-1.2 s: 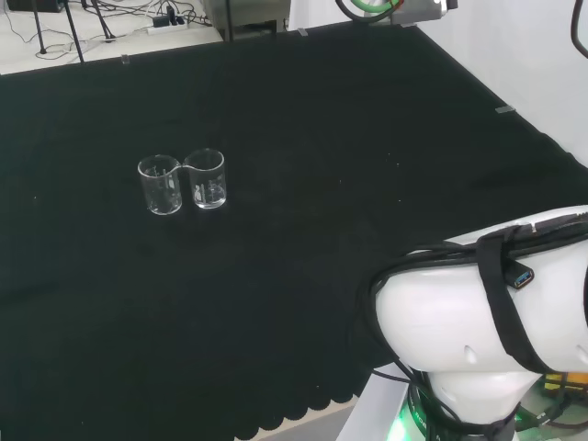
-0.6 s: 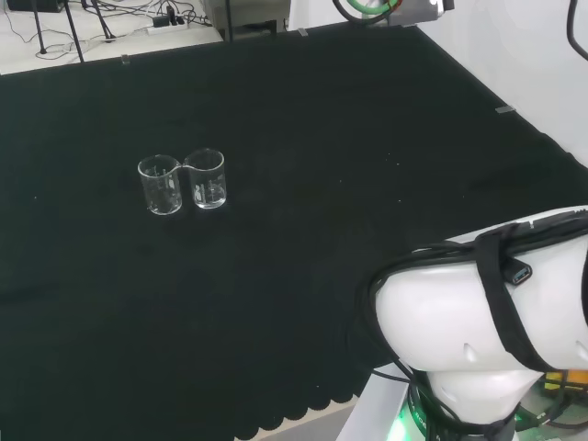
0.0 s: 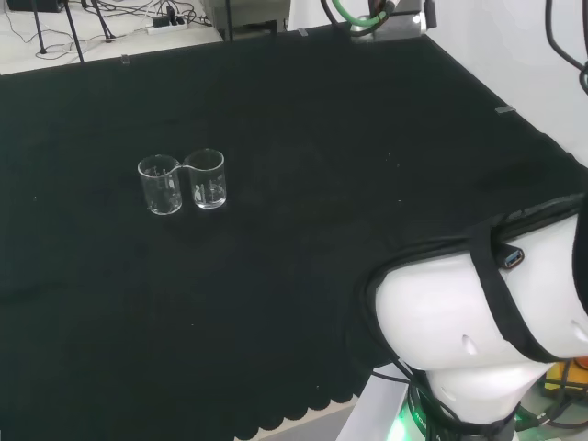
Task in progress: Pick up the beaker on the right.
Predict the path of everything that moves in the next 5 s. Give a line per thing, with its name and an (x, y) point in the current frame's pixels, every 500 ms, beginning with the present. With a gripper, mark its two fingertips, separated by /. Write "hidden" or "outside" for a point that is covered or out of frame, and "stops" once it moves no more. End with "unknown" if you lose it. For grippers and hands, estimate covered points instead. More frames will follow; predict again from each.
white and black robot gripper: outside (277, 16)/(292, 0) (273, 60)/(286, 26) (265, 93)/(275, 56) (257, 127)/(265, 86) (245, 151)/(251, 109) (231, 168)/(236, 123) (223, 175)/(227, 129) (217, 179)/(219, 133) (211, 183)/(213, 137) (208, 184)/(210, 139)

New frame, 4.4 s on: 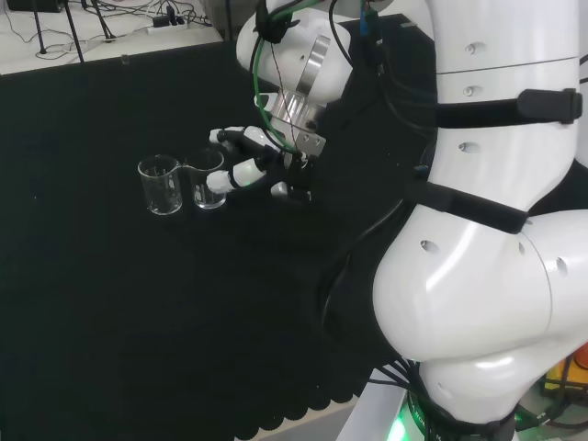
clear glass beaker: (207, 178) (207, 178) (207, 178) (207, 178) (207, 178) (207, 178) (207, 178) (207, 178) (207, 178) (211, 176) (216, 169)
white and black robot gripper: (211, 183)/(213, 137) (208, 184)/(210, 139) (206, 185)/(207, 140) (203, 186)/(205, 142) (200, 186)/(202, 143) (198, 186)/(199, 143) (196, 187)/(196, 144) (195, 188)/(195, 147) (195, 187)/(196, 152) (196, 183)/(202, 157) (200, 175)/(208, 150)

